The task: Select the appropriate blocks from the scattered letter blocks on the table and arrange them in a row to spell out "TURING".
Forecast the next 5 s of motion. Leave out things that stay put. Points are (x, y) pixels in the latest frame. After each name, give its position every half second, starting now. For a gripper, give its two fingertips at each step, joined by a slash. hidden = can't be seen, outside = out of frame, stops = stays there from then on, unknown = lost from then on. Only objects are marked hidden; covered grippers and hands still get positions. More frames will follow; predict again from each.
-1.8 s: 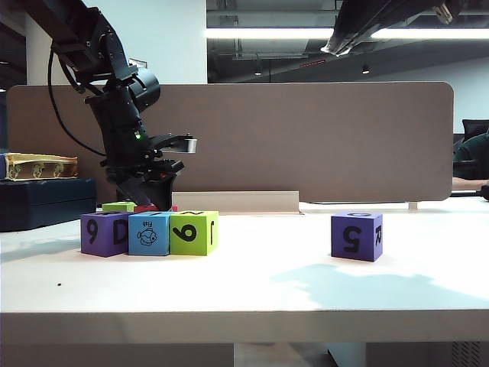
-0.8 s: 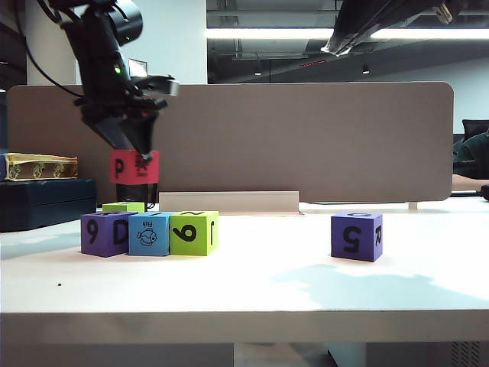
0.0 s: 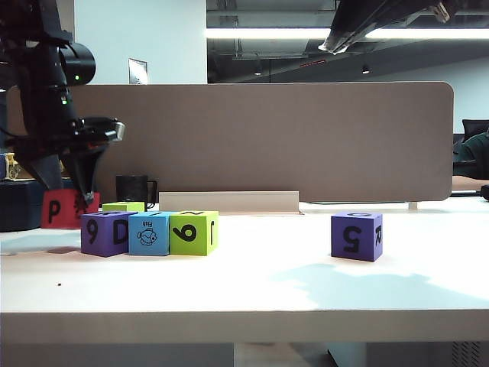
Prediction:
red block with letter P: (70, 209) (71, 222) (70, 230) stops
green block with letter L: (124, 219) (124, 219) (124, 219) (124, 219) (124, 219) (124, 219) (122, 219) (116, 205) (47, 199) (29, 215) (21, 232)
robot's left gripper: (63, 202)/(86, 203) (64, 219)/(87, 220) (59, 222)/(87, 223) (62, 203)/(93, 204) (94, 169)/(133, 170) (105, 202)/(143, 203) (109, 209)/(136, 210) (108, 195)/(132, 196) (27, 184)/(56, 186) (14, 219)/(44, 221) (7, 227)/(39, 228)

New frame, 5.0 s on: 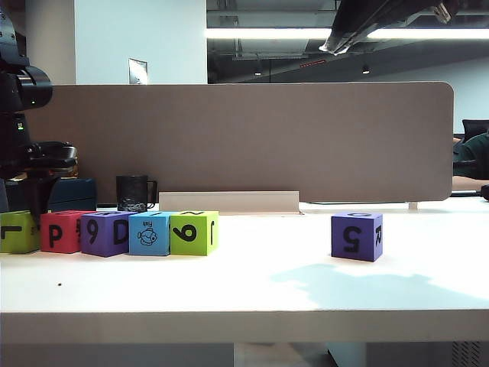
purple block with 5 and R: (357, 237) (357, 237) (357, 237) (357, 237) (357, 237) (357, 237) (355, 237) (345, 236) (321, 233) (309, 231) (309, 231)
robot's left gripper: (7, 227)/(39, 228) (11, 199)/(49, 201) (99, 167)/(133, 155) (238, 142)/(269, 126) (292, 190)/(330, 179) (318, 199)/(376, 192) (338, 233)/(399, 231) (325, 237)/(366, 239) (284, 231)/(321, 235) (279, 225)/(318, 225) (170, 87)/(201, 85)
robot's right gripper: (329, 50)/(330, 51) (329, 50)/(330, 51) (352, 67)/(353, 68) (426, 89)/(427, 89) (428, 46)/(429, 46) (428, 37)/(429, 37) (427, 37)/(428, 37) (427, 37)/(428, 37) (428, 38)/(429, 38) (429, 38)/(430, 38) (380, 96)/(381, 96)

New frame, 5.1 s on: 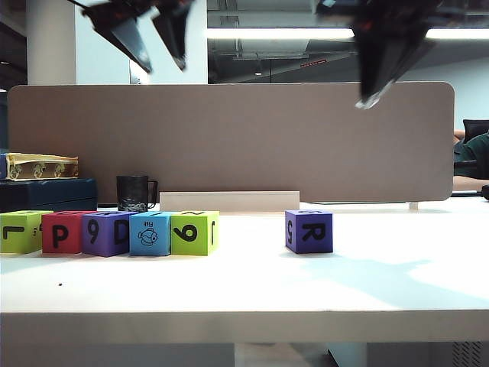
robot's left gripper: (151, 70)/(182, 68) (128, 63)/(160, 61) (125, 65)/(156, 63) (125, 65)/(157, 63) (125, 65)/(157, 63) (125, 65)/(156, 63) (127, 63)/(159, 61) (128, 63)/(159, 61) (127, 64)/(158, 62) (123, 67)/(154, 65) (122, 67)/(152, 66)
robot's right gripper: (361, 109)/(362, 108) (327, 156)/(328, 156) (309, 188)/(311, 188) (294, 191)/(333, 191) (284, 210)/(326, 213) (284, 215)/(332, 216) (277, 189)/(323, 191) (295, 210)/(346, 211) (292, 209)/(342, 212) (279, 218)/(327, 221) (276, 227)/(323, 230)

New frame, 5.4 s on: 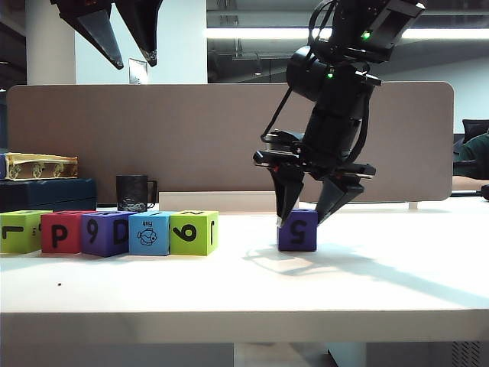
purple block with 5 and R: (297, 230) (261, 232) (257, 228) (255, 232) (253, 233) (251, 233) (251, 233) (251, 233) (237, 234) (226, 234) (222, 233)
robot's right gripper: (280, 225)/(311, 228) (246, 223)/(277, 229) (242, 220)/(274, 226) (233, 218)/(274, 228) (225, 193)/(264, 204) (278, 205)/(306, 207) (297, 209)/(302, 209) (281, 221)/(282, 222) (262, 228)/(262, 229) (252, 225)/(253, 225) (246, 236)/(247, 236)

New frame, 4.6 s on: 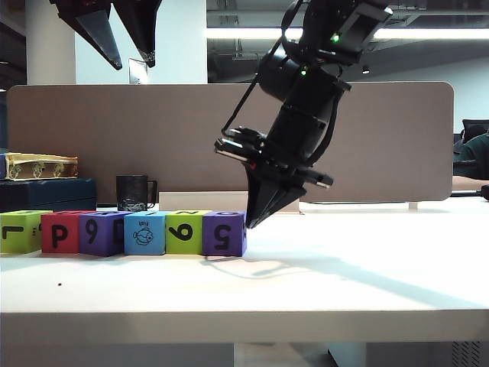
green block with letter L: (23, 232) (23, 232) (23, 232) (23, 232) (23, 232) (23, 232) (23, 232) (23, 232) (26, 232) (33, 232) (36, 232)
purple block with 5 and R: (225, 234) (222, 233) (214, 233) (209, 233) (209, 233) (209, 233) (209, 233) (209, 233) (209, 233) (218, 233) (225, 232)
purple block with 9 and D: (106, 234) (104, 233) (99, 233) (94, 232) (94, 232) (94, 232) (94, 232) (94, 232) (95, 232) (103, 233) (109, 233)
blue block with fish picture: (147, 233) (144, 232) (138, 232) (134, 232) (134, 232) (134, 232) (134, 232) (134, 232) (134, 232) (143, 232) (149, 232)
green block with number 6: (189, 232) (186, 232) (179, 232) (174, 231) (174, 231) (174, 231) (174, 231) (174, 231) (175, 231) (184, 231) (189, 231)
robot's left gripper: (120, 68)/(150, 67) (120, 68)/(151, 66) (118, 68)/(148, 67) (106, 68)/(136, 68) (31, 75)/(54, 77) (7, 130)/(9, 130) outside/(1, 195) outside (3, 231)/(4, 230) (19, 230)/(19, 229) (19, 230)/(20, 230)
robot's right gripper: (249, 228)/(249, 228) (245, 235)/(245, 235) (236, 230)/(237, 230) (232, 227)/(233, 227) (239, 226)/(239, 226) (241, 226)/(242, 226) (243, 229)/(244, 230) (244, 230)/(245, 230) (244, 230)/(245, 230) (245, 229)/(246, 230) (257, 231)/(258, 231)

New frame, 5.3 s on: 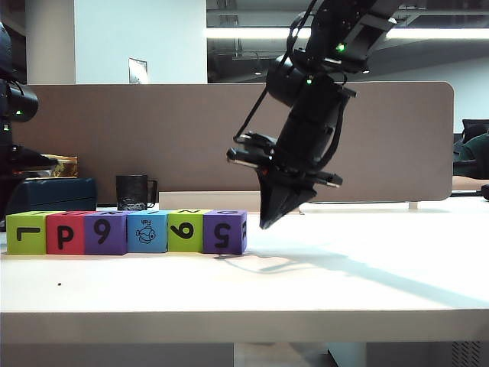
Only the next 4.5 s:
robot's left gripper: outside (23, 183)/(24, 183) (76, 102)/(76, 102) (90, 95)/(90, 95) (95, 92)/(96, 92) (101, 88)/(102, 88) stops
robot's right gripper: (264, 227)/(264, 227) (252, 150)/(253, 150) (258, 106)/(259, 107) (241, 94)/(242, 94) (241, 94)/(242, 94) (241, 94)/(242, 94) (241, 94)/(242, 94) (245, 84)/(246, 84) (302, 79)/(302, 79) (330, 82)/(331, 82)

